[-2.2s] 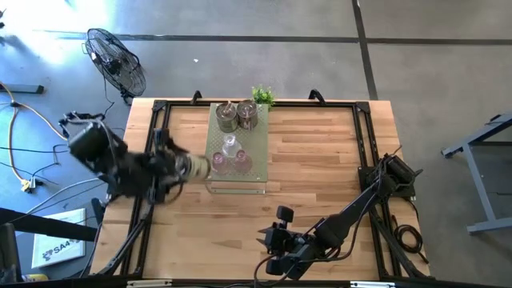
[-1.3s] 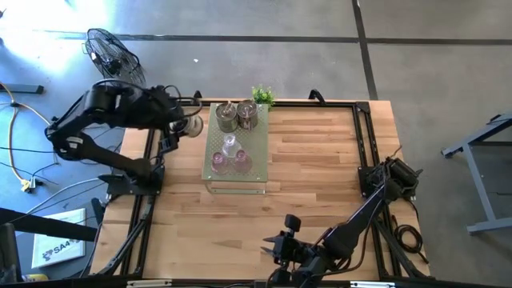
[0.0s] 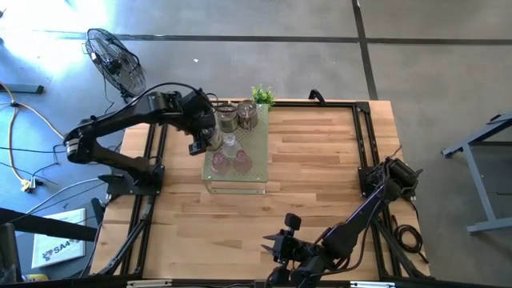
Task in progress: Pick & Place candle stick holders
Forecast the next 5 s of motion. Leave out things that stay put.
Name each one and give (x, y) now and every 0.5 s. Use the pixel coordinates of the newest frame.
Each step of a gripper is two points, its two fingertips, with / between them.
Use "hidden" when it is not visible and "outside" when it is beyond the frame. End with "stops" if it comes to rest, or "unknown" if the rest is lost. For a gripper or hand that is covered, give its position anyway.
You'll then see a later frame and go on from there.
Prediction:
robot's left gripper: (207, 125)/(210, 143) (213, 125)/(215, 143) (215, 124)/(217, 143) (218, 125)/(220, 143) (217, 125)/(220, 143) (217, 126)/(220, 144) (216, 128)/(216, 147) (217, 128)/(216, 149) (218, 128)/(218, 148) (217, 117)/(220, 138) (214, 120)/(218, 140)

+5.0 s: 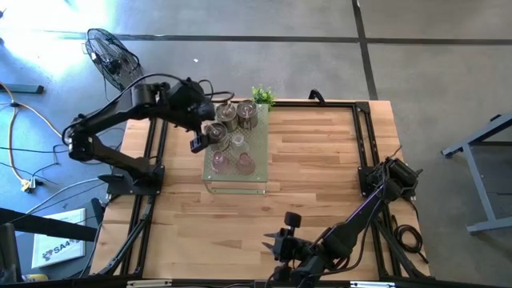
robot's left gripper: (214, 120)/(218, 140) (206, 133)/(208, 158) (192, 150)/(192, 161) (180, 165)/(180, 166) (182, 184)/(182, 184) (183, 213)/(183, 213) (182, 219)/(182, 219) stops
robot's right gripper: (263, 241)/(265, 235) (257, 237)/(258, 231) (256, 236)/(257, 230) (252, 239)/(253, 233) (255, 234)/(255, 233) (283, 211)/(283, 211) (338, 176)/(338, 176) (336, 177)/(336, 177) (331, 181)/(331, 181) (312, 195)/(312, 195) (304, 196)/(304, 196)

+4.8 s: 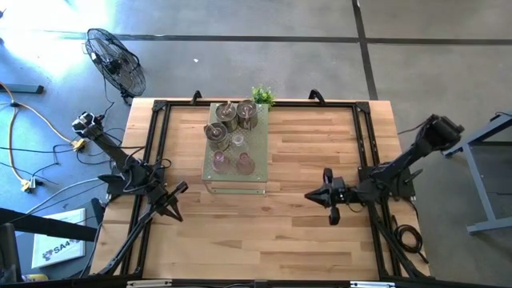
robot's left gripper: (183, 222)/(183, 222) (183, 222)/(183, 222) (188, 217)/(188, 217) (191, 211)/(191, 211) (200, 196)/(200, 196) (203, 186)/(203, 186) (206, 176)/(206, 176) (208, 173)/(208, 173) stops
robot's right gripper: (304, 197)/(304, 197) (312, 188)/(312, 188) (315, 183)/(315, 183) (319, 177)/(319, 177) (320, 171)/(320, 171) (319, 170)/(319, 170) (318, 168)/(318, 168) stops

